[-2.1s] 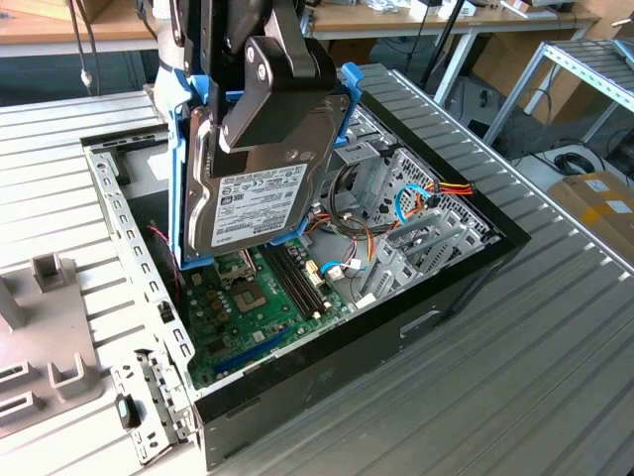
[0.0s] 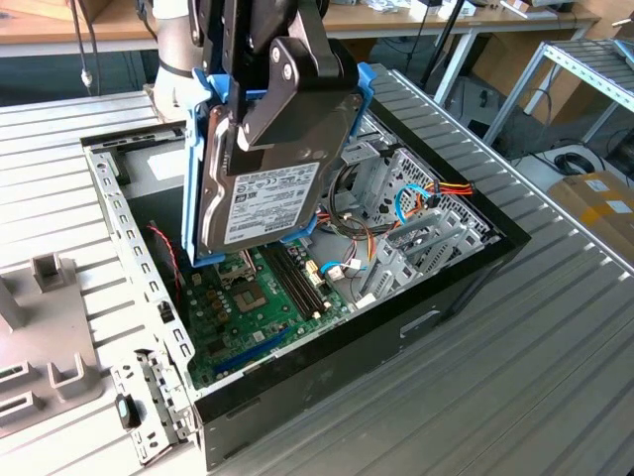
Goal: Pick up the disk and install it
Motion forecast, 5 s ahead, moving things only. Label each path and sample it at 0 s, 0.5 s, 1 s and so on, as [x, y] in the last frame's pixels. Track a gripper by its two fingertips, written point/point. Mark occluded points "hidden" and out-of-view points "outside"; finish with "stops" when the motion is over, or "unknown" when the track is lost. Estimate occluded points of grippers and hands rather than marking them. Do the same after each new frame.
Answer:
hard disk in blue caddy: [268, 166] [272, 165] [276, 165] [280, 165] [284, 165] [287, 164] [291, 164] [295, 164] [299, 164] [302, 164] [306, 164]
black Robotiq gripper: [268, 145]/[259, 130] [273, 145]/[263, 130] [277, 144]/[267, 130] [282, 144]/[271, 130] [286, 144]/[275, 130] [291, 144]/[279, 130] [295, 144]/[283, 129] [300, 144]/[287, 129] [304, 144]/[292, 129] [308, 144]/[295, 129] [312, 144]/[299, 129]

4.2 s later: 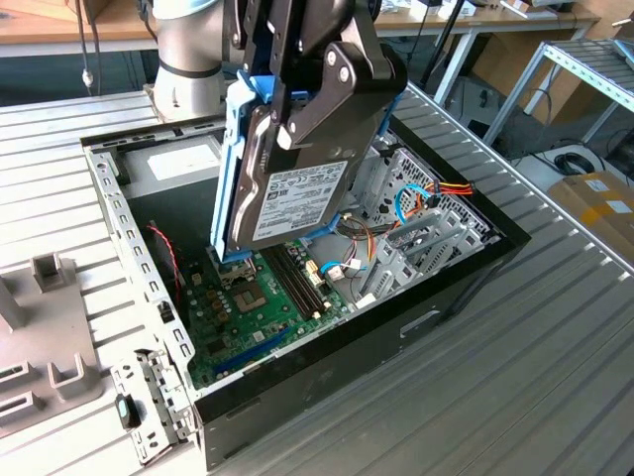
hard disk in blue caddy: [300, 164] [304, 164] [307, 164] [310, 164] [314, 164] [317, 163] [319, 163] [322, 163] [324, 163] stops
black Robotiq gripper: [306, 144]/[293, 129] [310, 144]/[297, 129] [314, 144]/[301, 129] [318, 144]/[304, 129] [322, 144]/[308, 129] [325, 144]/[311, 129] [328, 144]/[313, 129] [331, 144]/[316, 129] [333, 144]/[318, 129] [336, 144]/[321, 129] [338, 144]/[323, 129]

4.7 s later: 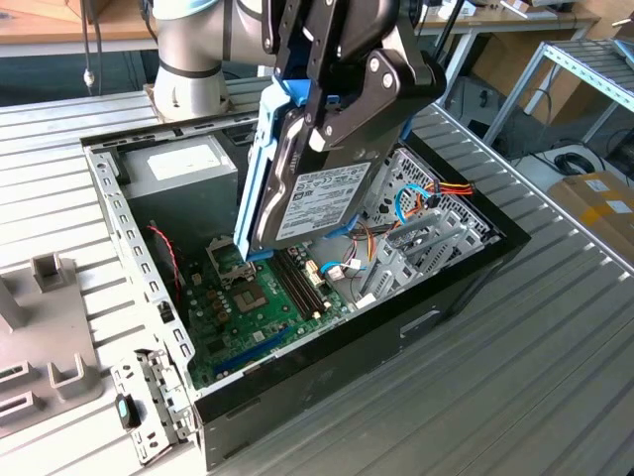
hard disk in blue caddy: [327, 163] [329, 162] [331, 162] [334, 162] [336, 162] [339, 162] [342, 162] [346, 162] [351, 161] [357, 161] [364, 160]
black Robotiq gripper: [337, 144]/[322, 129] [340, 144]/[324, 129] [342, 144]/[327, 129] [345, 144]/[329, 129] [348, 144]/[332, 129] [351, 144]/[335, 129] [355, 144]/[338, 129] [359, 144]/[342, 129] [365, 143]/[348, 128] [372, 142]/[354, 127] [379, 141]/[361, 127]

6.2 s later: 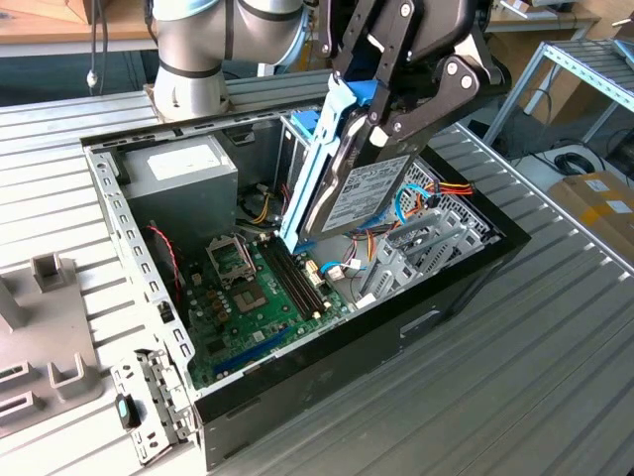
hard disk in blue caddy: [375, 160] [379, 160] [383, 160] [386, 160] [388, 160] [389, 160] [391, 160] [393, 160] [394, 160] stops
black Robotiq gripper: [393, 141]/[374, 126] [397, 140]/[379, 126] [402, 140]/[383, 125] [405, 140]/[385, 125] [407, 140]/[387, 125] [409, 140]/[389, 125] [411, 140]/[391, 125] [413, 140]/[393, 125] [414, 140]/[394, 125] [416, 140]/[396, 125] [419, 141]/[399, 126]

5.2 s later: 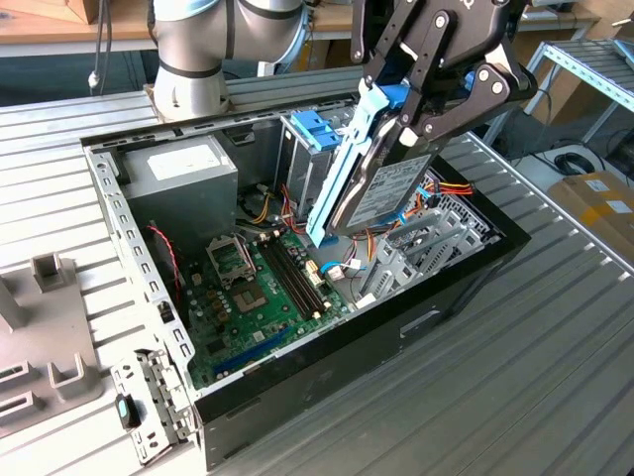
hard disk in blue caddy: [400, 160] [401, 160] [403, 160] [404, 160] [406, 160] [409, 160] [413, 160] [417, 160] [420, 162] [423, 165] [426, 168]
black Robotiq gripper: [420, 141]/[400, 126] [422, 141]/[401, 126] [423, 141]/[403, 126] [425, 141]/[404, 126] [427, 141]/[406, 126] [430, 141]/[409, 126] [435, 141]/[413, 126] [440, 142]/[418, 127] [444, 144]/[422, 129] [448, 148]/[426, 132] [452, 151]/[430, 136]

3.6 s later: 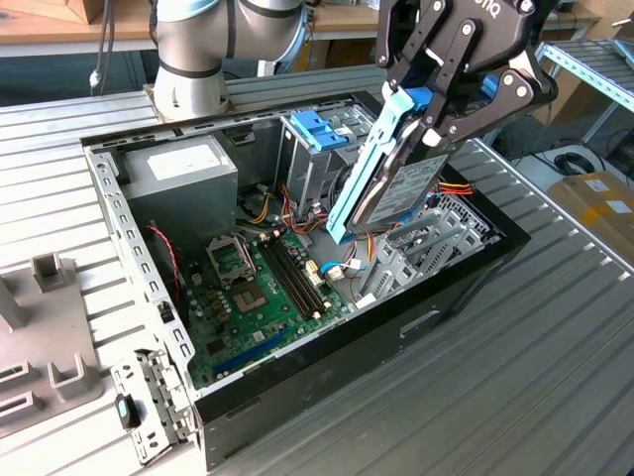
hard disk in blue caddy: [418, 160] [421, 162] [424, 165] [427, 168] [429, 171] [433, 174] [437, 176] [441, 179] [444, 180] [446, 181] [450, 182]
black Robotiq gripper: [441, 142]/[419, 127] [445, 145]/[423, 130] [449, 148]/[427, 133] [453, 152]/[430, 136] [457, 155]/[434, 139] [462, 158]/[439, 142] [467, 161]/[444, 144] [472, 163]/[449, 147] [476, 165]/[452, 148] [479, 166]/[454, 149] [484, 166]/[459, 149]

